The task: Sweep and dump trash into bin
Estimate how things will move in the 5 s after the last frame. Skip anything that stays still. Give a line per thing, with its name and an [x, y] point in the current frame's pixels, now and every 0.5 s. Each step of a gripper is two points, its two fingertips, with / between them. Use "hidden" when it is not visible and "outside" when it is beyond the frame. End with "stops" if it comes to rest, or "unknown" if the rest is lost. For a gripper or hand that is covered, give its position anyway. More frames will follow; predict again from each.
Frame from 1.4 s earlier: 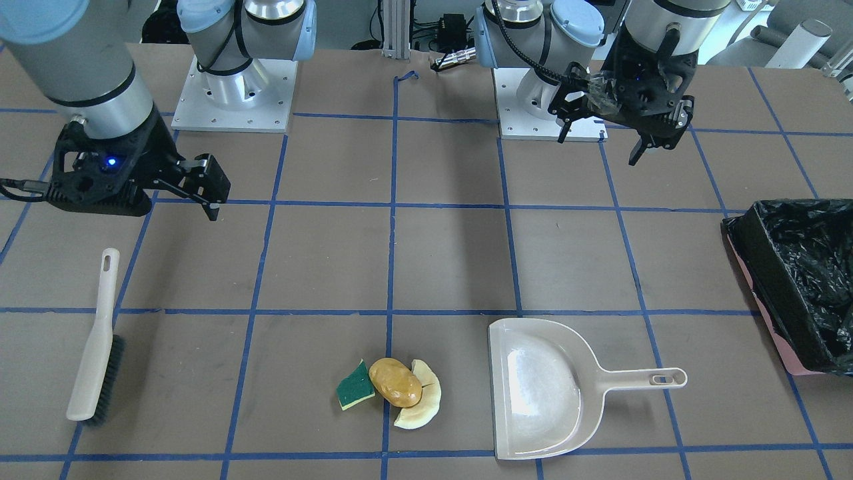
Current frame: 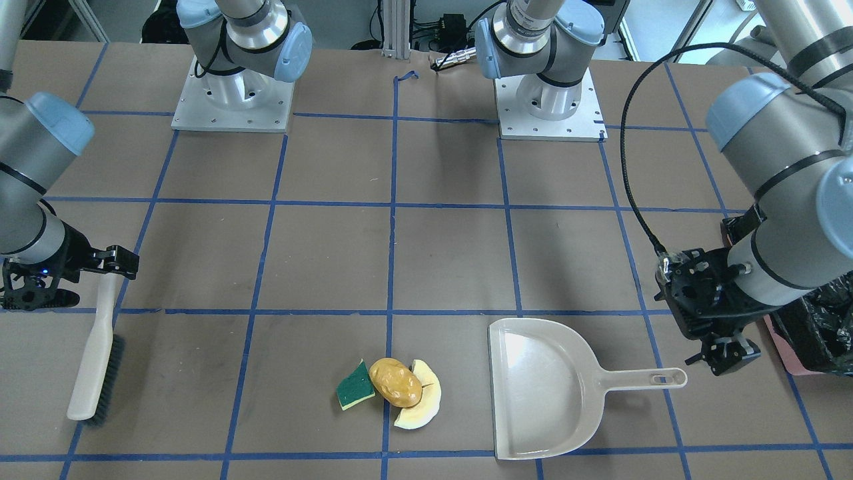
white hand brush: [97, 344] [97, 344] [97, 345] [97, 346] [99, 351] [135, 352] [197, 344] [248, 345] [292, 352] [314, 359] [327, 365]
robot's left gripper: [687, 355]/[658, 298] [688, 395]/[670, 335] [672, 410]/[659, 354] [660, 413]/[648, 359] [652, 408]/[641, 360] [649, 399]/[643, 373] [645, 396]/[640, 376] [646, 391]/[641, 372] stops
robot's right gripper: [136, 276]/[83, 279] [141, 277]/[90, 283] [138, 278]/[94, 282] [126, 282]/[111, 283] [124, 287]/[108, 287] [165, 287]/[148, 287] [230, 270]/[213, 268] [285, 257]/[270, 254] [330, 274]/[315, 270] [344, 282]/[330, 278] [353, 288]/[339, 284]

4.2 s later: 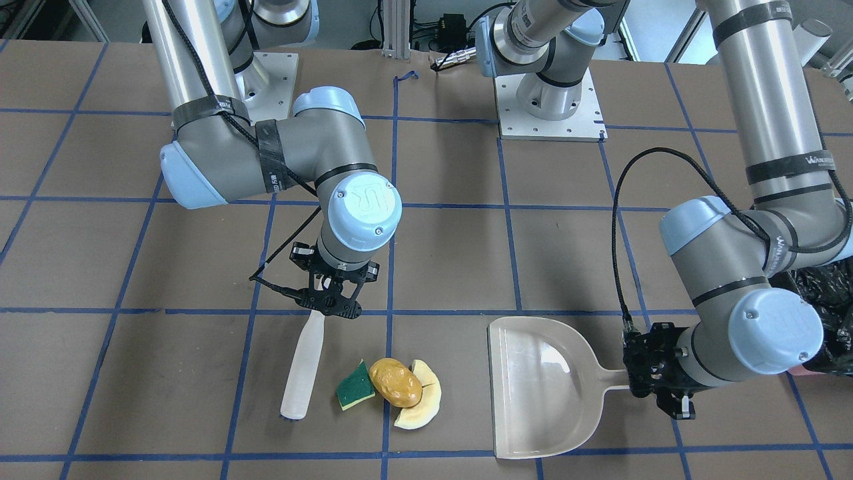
white hand brush: [307, 355] [317, 362] [333, 366] [350, 370] [377, 372] [404, 372] [444, 371] [471, 372] [488, 374] [475, 376] [415, 378]
green and yellow sponge: [356, 387] [356, 387] [364, 387] [373, 387] [400, 386] [428, 385] [467, 384] [494, 387] [510, 393] [519, 396] [518, 396]
golden-brown potato: [395, 381] [395, 381] [399, 378] [404, 375] [428, 368] [451, 363] [481, 349] [498, 342] stops
pale yellow curved peel: [421, 397] [421, 397] [422, 397] [424, 396] [441, 395] [464, 392] [500, 385] [524, 383] [539, 385] [548, 387] [548, 387]
robot's right gripper: [336, 277]/[322, 274] [347, 285]/[333, 281] [357, 291]/[342, 287] [371, 294]/[357, 291] [396, 297]/[382, 294] [418, 295]/[404, 293] [457, 299]/[443, 297] [497, 296]/[483, 294] [521, 296]/[506, 294] [507, 298]/[492, 295] [451, 296]/[436, 293]

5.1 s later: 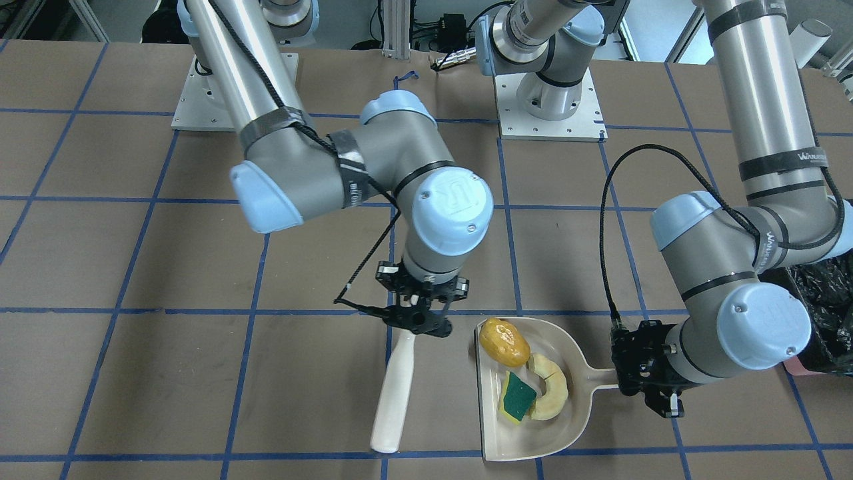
white hand brush: [397, 379] [253, 362] [178, 347] [111, 333] [105, 336] [103, 340] [98, 342] [98, 340] [97, 339] stops
white dustpan: [552, 387] [563, 384] [618, 361] [679, 335] [751, 294] [824, 253] [849, 240] [847, 242] [845, 245] [845, 252] [846, 259]
green and yellow sponge: [517, 396] [530, 396] [586, 372] [648, 346] [726, 303] [805, 260] [836, 247] hidden hidden hidden hidden
golden-brown potato: [504, 341] [515, 339] [570, 316] [631, 290] [712, 252] [795, 214] [832, 203] [841, 206] [850, 209] hidden hidden
pale yellow curved peel: [548, 387] [562, 384] [618, 360] [679, 334] [753, 294] [828, 253] hidden hidden hidden hidden hidden
robot's left gripper: [635, 387]/[631, 368] [647, 383]/[641, 363] [698, 358]/[690, 338] [765, 327]/[757, 307] outside outside outside outside outside outside outside
robot's right gripper: [423, 299]/[407, 295] [295, 293]/[279, 289] [202, 270]/[185, 268] [142, 267]/[125, 267] [130, 271]/[113, 270] [129, 278]/[113, 278] stops

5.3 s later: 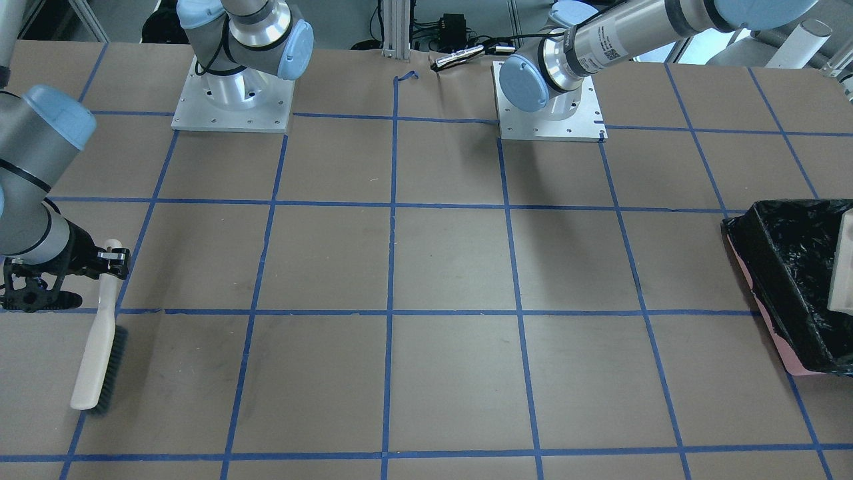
white dustpan: [846, 263] [843, 263] [841, 263] [842, 263] [842, 259] [840, 248] [786, 288] [732, 329] [673, 362] [607, 389] [569, 393]
green and yellow sponge: hidden hidden [827, 264] [800, 275] [800, 276] [800, 276] [800, 276] [800, 276] [800, 276] hidden hidden
golden-brown potato: hidden hidden [827, 225] [780, 236] [782, 237] [782, 237] [782, 237] [782, 237] [782, 237] hidden hidden
robot's left gripper: outside outside outside outside outside outside outside outside [763, 391]/[756, 369] [686, 418]/[682, 396] [653, 404]/[651, 384]
robot's right gripper: [127, 276]/[103, 276] [131, 275]/[96, 276] [127, 275]/[90, 275] [85, 238]/[18, 236] [118, 176]/[42, 173] [241, 157]/[166, 157] [251, 152]/[179, 152] [253, 149]/[182, 149] [249, 157]/[176, 158] stops

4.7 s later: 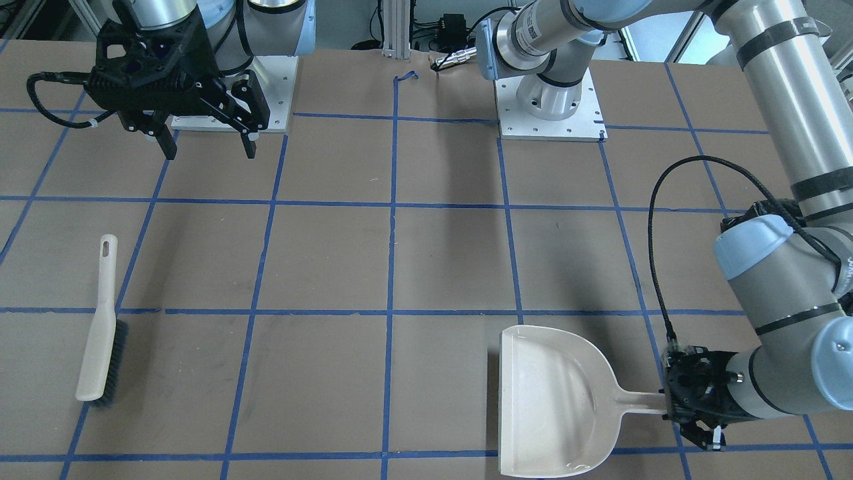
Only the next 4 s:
white dustpan: [577, 401] [563, 386] stops
robot's left gripper: [667, 415]/[663, 394] [648, 400]/[645, 379] [646, 406]/[642, 377] [665, 410]/[653, 355] [686, 344]/[662, 287] [631, 281]/[588, 228] [611, 228]/[547, 193] [612, 172]/[543, 161] [617, 152]/[548, 145]

